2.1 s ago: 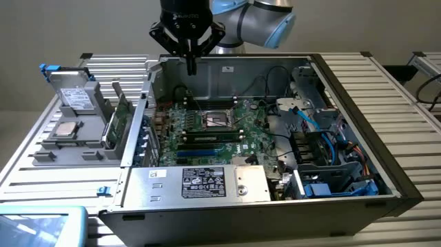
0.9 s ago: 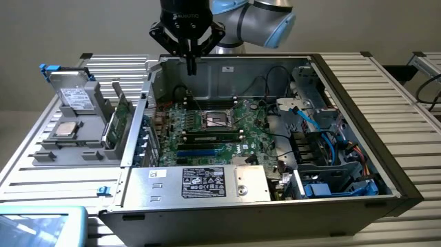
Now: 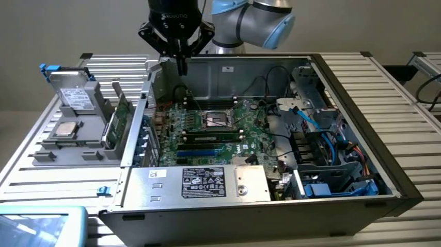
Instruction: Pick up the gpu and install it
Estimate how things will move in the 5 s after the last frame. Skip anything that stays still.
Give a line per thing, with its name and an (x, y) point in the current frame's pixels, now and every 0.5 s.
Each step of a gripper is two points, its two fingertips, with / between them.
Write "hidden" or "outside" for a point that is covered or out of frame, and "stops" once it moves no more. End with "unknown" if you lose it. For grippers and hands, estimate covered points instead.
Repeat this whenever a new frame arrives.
gripper: (182, 72)/(181, 72) (172, 72)/(171, 72) (162, 73)/(161, 73) (152, 73)/(151, 73) (140, 74)/(140, 74) (129, 75)/(128, 75) (118, 77)/(117, 77) (107, 79)/(106, 79) (97, 80)/(96, 80) (93, 81)/(92, 81) (92, 81)/(91, 81)

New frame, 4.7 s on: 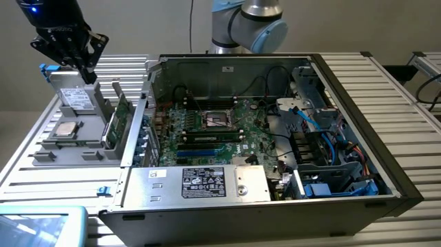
gripper: (92, 81)/(91, 81) (92, 81)/(91, 81) (92, 81)/(91, 81) (92, 81)/(91, 81) (97, 81)/(86, 81) (101, 81)/(82, 81) (103, 82)/(81, 83) (103, 84)/(81, 85) (105, 87)/(83, 88) (106, 90)/(85, 91) (108, 94)/(87, 94)

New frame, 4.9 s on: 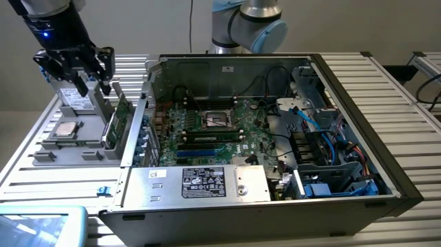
gripper: (107, 93)/(86, 94) (109, 96)/(88, 97) (110, 99)/(89, 99) (112, 102)/(91, 102) (113, 105)/(93, 105) (114, 108)/(95, 108) (116, 111)/(96, 111) (117, 114)/(98, 114) (118, 116)/(99, 117) (119, 119)/(100, 119) (120, 120)/(102, 120)

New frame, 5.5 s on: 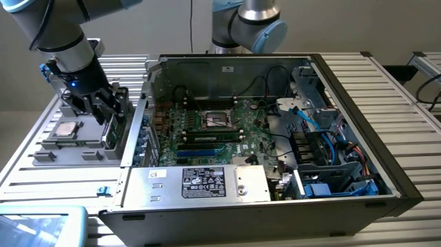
gripper: (122, 122)/(104, 122) (123, 124)/(105, 124) (123, 124)/(105, 125) (124, 125)/(106, 125) (125, 125)/(107, 125) (125, 125)/(107, 125) (125, 125)/(107, 126) (125, 125)/(108, 126) (121, 126)/(112, 126) stops

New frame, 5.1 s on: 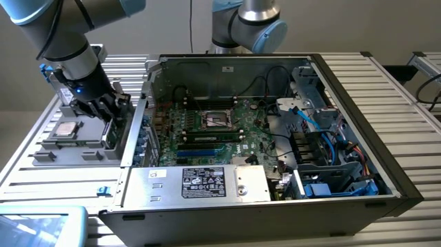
green graphics card: (116, 123) (113, 118) (110, 112) (106, 105) (103, 99) (100, 91) (96, 83) (93, 75) (99, 71) (105, 67) (111, 63)
gripper: (120, 125)/(112, 125) (117, 119)/(110, 119) (114, 112)/(107, 113) (111, 105)/(103, 106) (108, 98)/(100, 98) (104, 90)/(96, 90) (100, 82)/(91, 82) (99, 73)/(89, 74) (100, 66)/(91, 66) (104, 60)/(94, 60) (112, 55)/(102, 55)

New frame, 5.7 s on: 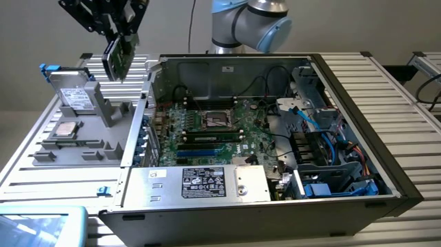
green graphics card: (120, 57) (131, 56) (142, 55) (154, 55) (166, 56) (179, 57) (191, 58) (204, 60) (216, 62) (228, 64) (238, 65)
gripper: (127, 51)/(117, 51) (138, 50)/(127, 49) (149, 49)/(139, 48) (161, 48)/(151, 48) (173, 49)/(163, 48) (185, 50)/(176, 49) (198, 51)/(188, 50) (210, 53)/(200, 53) (221, 56)/(212, 55) (233, 58)/(224, 57) (242, 60)/(233, 59)

